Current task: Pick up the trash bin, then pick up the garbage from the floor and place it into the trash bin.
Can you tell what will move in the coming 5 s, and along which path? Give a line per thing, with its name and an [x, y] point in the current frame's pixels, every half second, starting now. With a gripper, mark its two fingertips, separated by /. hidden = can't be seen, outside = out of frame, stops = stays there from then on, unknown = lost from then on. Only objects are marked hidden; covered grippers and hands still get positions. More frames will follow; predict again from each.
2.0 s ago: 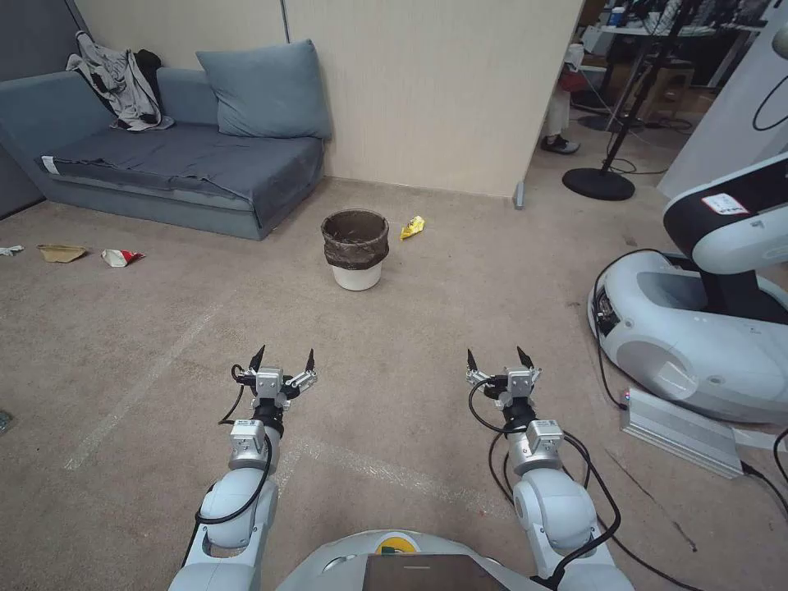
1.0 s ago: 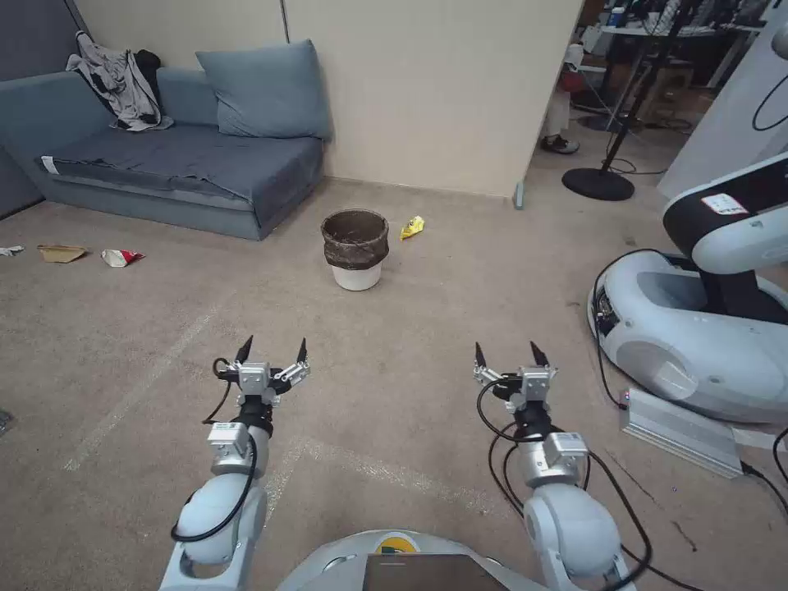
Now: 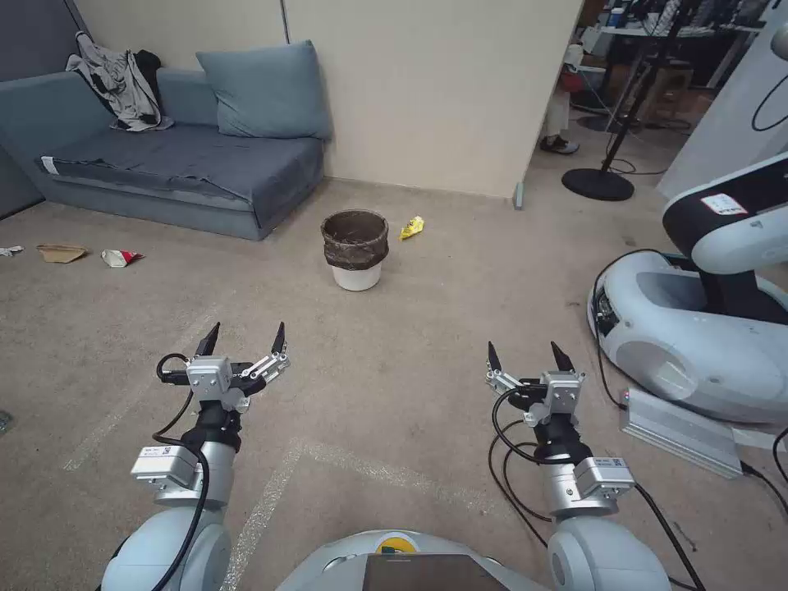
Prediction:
white trash bin with dark liner: [356, 250] [355, 251] [353, 257] [351, 273] [350, 289] [349, 307] [347, 326] [344, 348] [342, 363] stops
yellow snack wrapper: [412, 228] [412, 228] [411, 232] [413, 244] [415, 255] [417, 268] [419, 280] [421, 295] [422, 304] stops
robot's left gripper: [221, 325]/[283, 323] [222, 328]/[284, 326] [221, 326]/[284, 324] [220, 325]/[283, 323] [219, 325]/[283, 323] [217, 324]/[280, 322] [216, 324]/[280, 321] [217, 324]/[280, 321] [218, 324]/[281, 321] [228, 319]/[287, 319] [244, 306]/[295, 306]

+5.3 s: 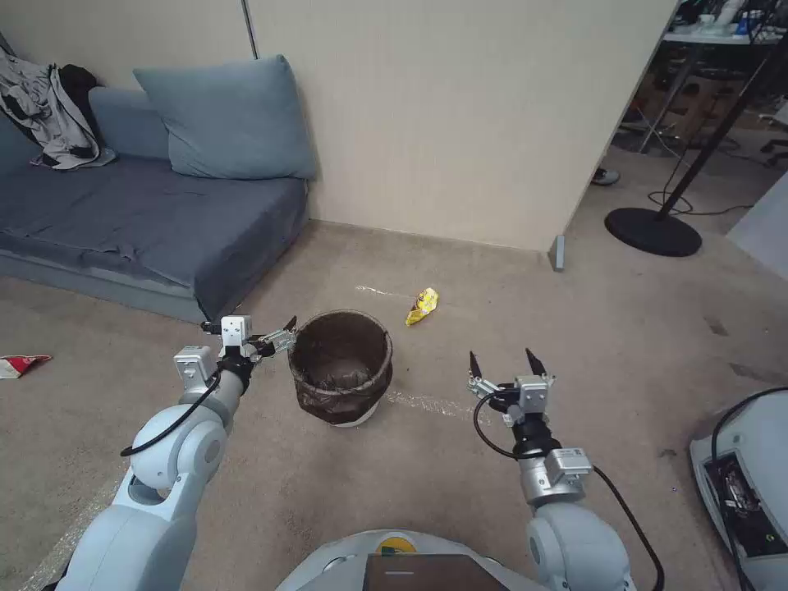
white trash bin with dark liner: [341, 368] [341, 368] [341, 368] [341, 368] [341, 368] [341, 367] [341, 365] [341, 362] [331, 362] [319, 363] [307, 363]
robot's left gripper: [249, 317]/[297, 315] [268, 330]/[312, 327] [275, 328]/[316, 324] [271, 349]/[311, 344] [274, 356]/[314, 350] [293, 354]/[313, 351] [305, 355]/[306, 355] [304, 347]/[306, 347] [277, 318]/[279, 318] [251, 330]/[252, 330] [256, 340]/[257, 340]

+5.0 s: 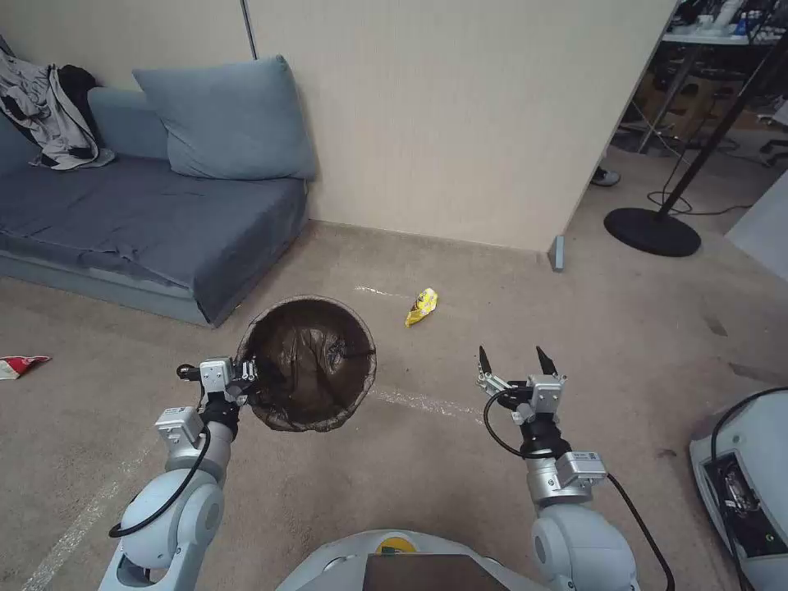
white trash bin with dark liner: [307, 363] [313, 364] [313, 366] [313, 366] [315, 367] [319, 367] [322, 367] [316, 360] [306, 355] [295, 355] [299, 356]
yellow snack wrapper: [422, 307] [422, 316] [424, 326] [425, 344] [427, 360] [429, 374] [431, 388] stops
robot's left gripper: [256, 340]/[257, 340] [260, 340]/[261, 340] [261, 341]/[262, 341] [262, 342]/[263, 342] [262, 343]/[264, 343] [260, 343]/[262, 343] [268, 340]/[269, 340] [266, 330]/[268, 330] [247, 326]/[249, 326] stops
robot's right gripper: [535, 350]/[482, 349] [535, 351]/[481, 350] [533, 353]/[480, 353] [532, 354]/[479, 354] [533, 355]/[479, 355] [533, 355]/[479, 355] [536, 362]/[484, 359] [516, 356]/[471, 353] [499, 362]/[460, 362] [472, 370]/[438, 371] [457, 380]/[424, 378]

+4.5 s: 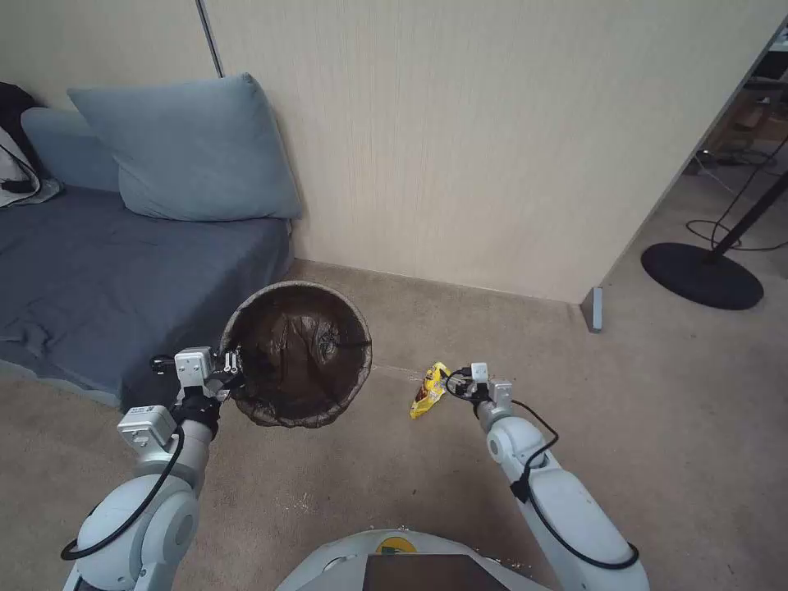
white trash bin with dark liner: [295, 355] [299, 356] [302, 357] [304, 359] [306, 360] [308, 361] [311, 362] [313, 365] [317, 370] stops
yellow snack wrapper: [431, 390] [431, 390] [431, 390] [428, 389] [427, 389] [425, 389] [427, 384] [443, 364] [445, 340] [408, 327] [375, 331]
robot's left gripper: [239, 329]/[240, 329] [242, 329]/[243, 329] [246, 330]/[248, 330] [248, 332]/[249, 332] [249, 333]/[251, 333] [252, 334]/[254, 334] [256, 335]/[257, 335] [258, 336]/[260, 336] [263, 341]/[265, 341] [268, 343]/[269, 343] [270, 345]/[271, 345]
robot's right gripper: [472, 370]/[438, 371] [457, 380]/[424, 378] [457, 386]/[425, 382] [451, 385]/[420, 381] [448, 386]/[419, 383] [439, 386]/[426, 385] [433, 383]/[433, 383] [450, 349]/[450, 349] [466, 327]/[466, 327] [429, 300]/[429, 300] [377, 309]/[377, 309]

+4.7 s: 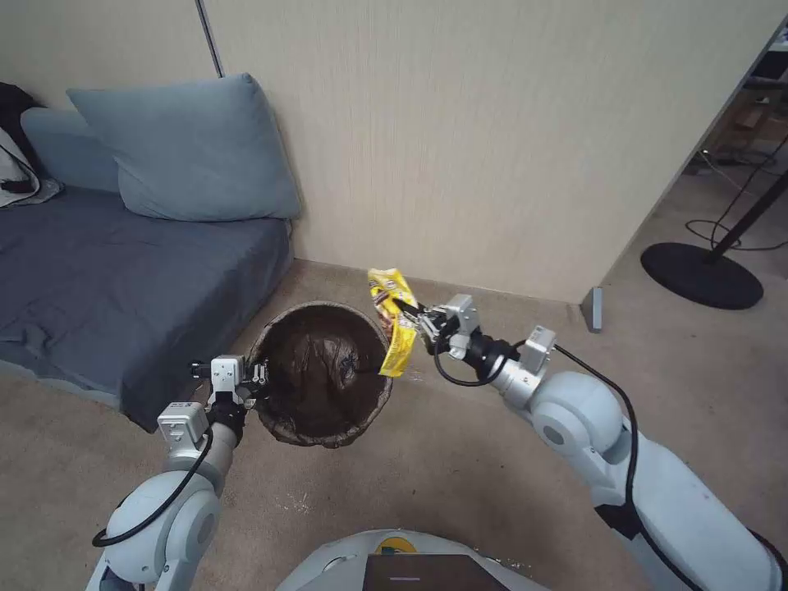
yellow snack wrapper: [394, 321] [363, 338] [331, 355] [328, 360] [331, 363] [331, 363] [332, 362] [331, 362] stops
robot's right gripper: [408, 302]/[408, 302] [358, 323]/[357, 323] [329, 341]/[329, 341] [329, 331]/[314, 347] [343, 317]/[308, 354] [349, 307]/[309, 347] [403, 289]/[359, 324] [478, 302]/[430, 323] [532, 349]/[477, 357] [548, 358]/[490, 363] [558, 359]/[498, 363]

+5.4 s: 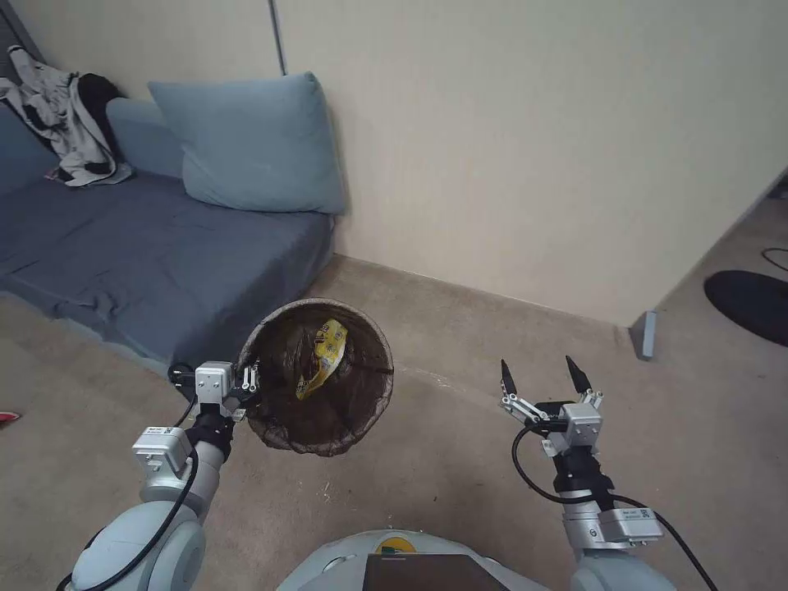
robot's right gripper: [566, 360]/[505, 364] [567, 361]/[507, 364] [558, 358]/[499, 363] [549, 357]/[492, 363] [548, 358]/[492, 364] [548, 359]/[492, 364] [547, 358]/[492, 363] [546, 358]/[492, 363] [549, 357]/[494, 361] [558, 355]/[503, 356] [561, 356]/[506, 357]

